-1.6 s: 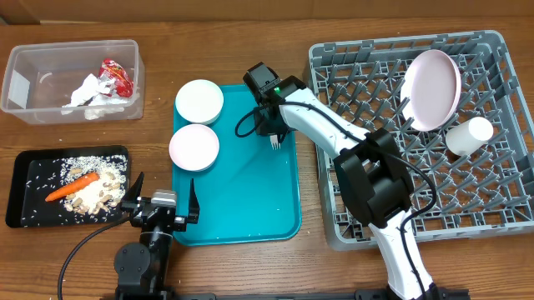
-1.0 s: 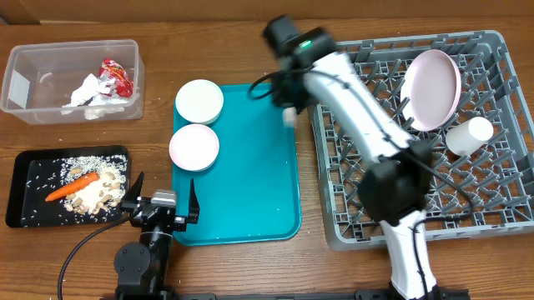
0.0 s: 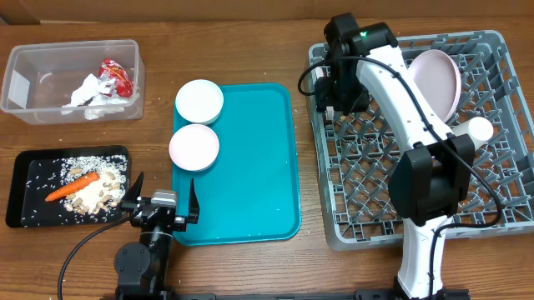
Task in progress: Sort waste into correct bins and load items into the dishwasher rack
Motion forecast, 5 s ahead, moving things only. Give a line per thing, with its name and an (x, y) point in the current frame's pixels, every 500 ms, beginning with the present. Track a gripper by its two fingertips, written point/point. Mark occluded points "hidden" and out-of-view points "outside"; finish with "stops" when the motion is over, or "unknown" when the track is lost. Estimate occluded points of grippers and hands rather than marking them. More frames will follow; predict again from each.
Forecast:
pink bowl: (194, 148) (194, 148) (194, 148) (194, 148) (194, 148) (194, 148) (194, 148) (194, 148) (194, 148) (229, 168) (231, 168)
robot's left gripper: (144, 174)/(191, 180) (144, 174)/(191, 180) (144, 174)/(191, 180) (144, 174)/(191, 180) (144, 174)/(191, 180) (179, 175)/(218, 189) (156, 183)/(200, 184) (181, 151)/(217, 141) (195, 155)/(229, 146) (250, 177)/(279, 174) (193, 124)/(224, 116)
robot's right gripper: (321, 112)/(345, 111) (292, 113)/(324, 113) (238, 142)/(283, 138) (263, 111)/(307, 117) (275, 96)/(315, 110) stops

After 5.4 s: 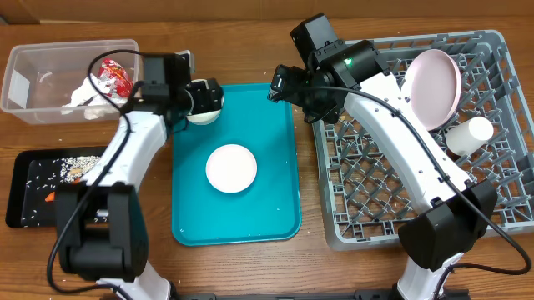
pink bowl: (231, 168) (231, 168) (229, 173) (229, 173) (229, 173) (229, 173) (242, 171) (304, 159) (366, 147) (404, 143) (403, 151)
white bowl: (199, 102) hidden (240, 129) stops
robot's left gripper: (192, 96)/(222, 91) (220, 116)/(251, 114) (254, 136)/(284, 136) (154, 110)/(191, 92) (96, 154)/(128, 123) stops
robot's right gripper: (273, 97)/(313, 111) (273, 97)/(313, 111) (273, 97)/(313, 111) (273, 97)/(313, 111) (269, 90)/(308, 105) (225, 148)/(268, 151) (246, 173)/(276, 175) (275, 181)/(276, 181) (348, 142)/(348, 142) (490, 166)/(490, 166) (476, 188)/(476, 188)

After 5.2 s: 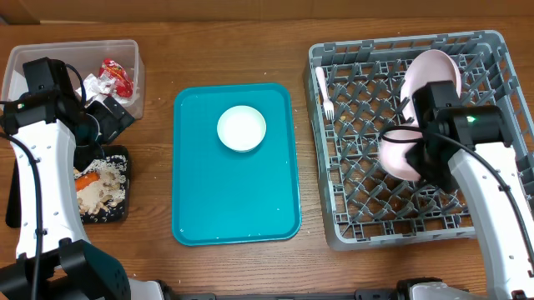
pale pink plastic fork: (325, 93) (325, 93) (325, 93) (325, 93) (325, 93) (325, 93) (324, 94) (321, 102) (317, 114) stops
pink bowl: (403, 154) (396, 161) (388, 167) (381, 171) (378, 163) (374, 155) (363, 152) (377, 160) (395, 175) (399, 181) (403, 186)
white cup: hidden hidden hidden (469, 136) hidden hidden hidden hidden (469, 125) stops
robot's right gripper: (431, 174)/(431, 174) (402, 180)/(407, 183) (404, 159)/(420, 168) (343, 170)/(366, 176) (363, 169)/(363, 169) (371, 142)/(372, 142) (355, 145)/(355, 145) (378, 145)/(380, 146) (420, 160)/(427, 165) (403, 141)/(429, 157) (225, 146)/(259, 130)

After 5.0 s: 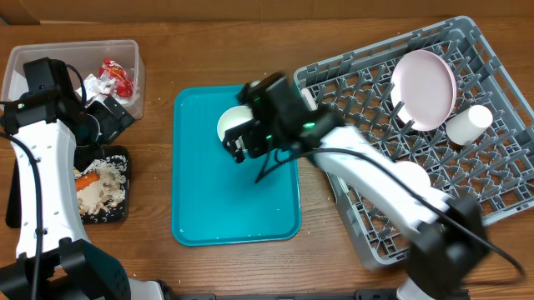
white bowl: (241, 128) (241, 127) (245, 132) hidden (249, 135) (249, 136) hidden (345, 85) (326, 110) (327, 109) (337, 104)
robot's right gripper: (225, 146)/(259, 130) (225, 158)/(252, 136) (239, 159)/(249, 150) (226, 151)/(235, 145) (233, 162)/(242, 155) (235, 162)/(241, 157) (239, 143)/(239, 143) (338, 78)/(338, 78) (328, 102)/(328, 102) (328, 101)/(328, 101) (343, 94)/(344, 95)

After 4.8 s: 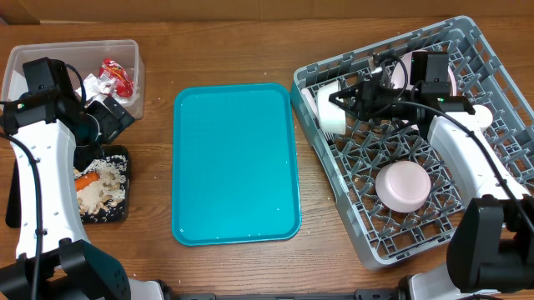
pale pink plastic fork: (317, 114) (317, 114) (317, 114) (317, 114) (317, 114) (317, 114) (317, 114) (317, 114) (317, 114) (323, 106) (330, 98)
white bowl: (331, 107) (346, 100) (356, 104) (365, 115) (370, 123) (371, 125) (372, 127) (372, 127) hidden hidden hidden
pink plate: (423, 90) (423, 90) (423, 90) (423, 90) (423, 90) (423, 90) (423, 90) (423, 90) (423, 90) (430, 88) (437, 86)
robot's right gripper: (331, 99)/(332, 100) (349, 91)/(350, 92) (371, 97)/(371, 97) (414, 114)/(416, 115) (371, 117)/(373, 117) (388, 118)/(390, 119) (394, 114)/(399, 115) (376, 173)/(406, 183) (318, 162)/(346, 164) (321, 155)/(335, 156) (336, 125)/(346, 127)

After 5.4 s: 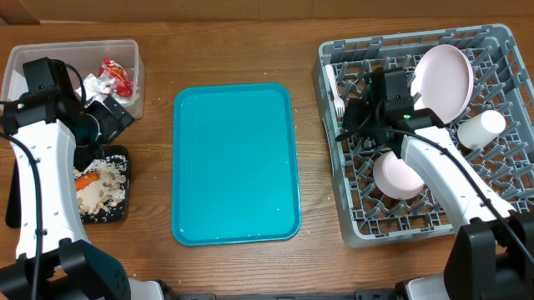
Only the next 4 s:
pale pink plastic fork: (335, 91) (335, 91) (341, 87) (345, 85) stops
pink plate: (442, 85) (442, 85) (448, 85) (453, 84) stops
robot's right gripper: (345, 114)/(355, 116) (325, 122)/(339, 123) (332, 120)/(339, 121) (339, 117)/(354, 121) (363, 113)/(386, 119) (351, 163)/(391, 180) (347, 165)/(387, 182) (369, 160)/(391, 168) (368, 172)/(401, 171)

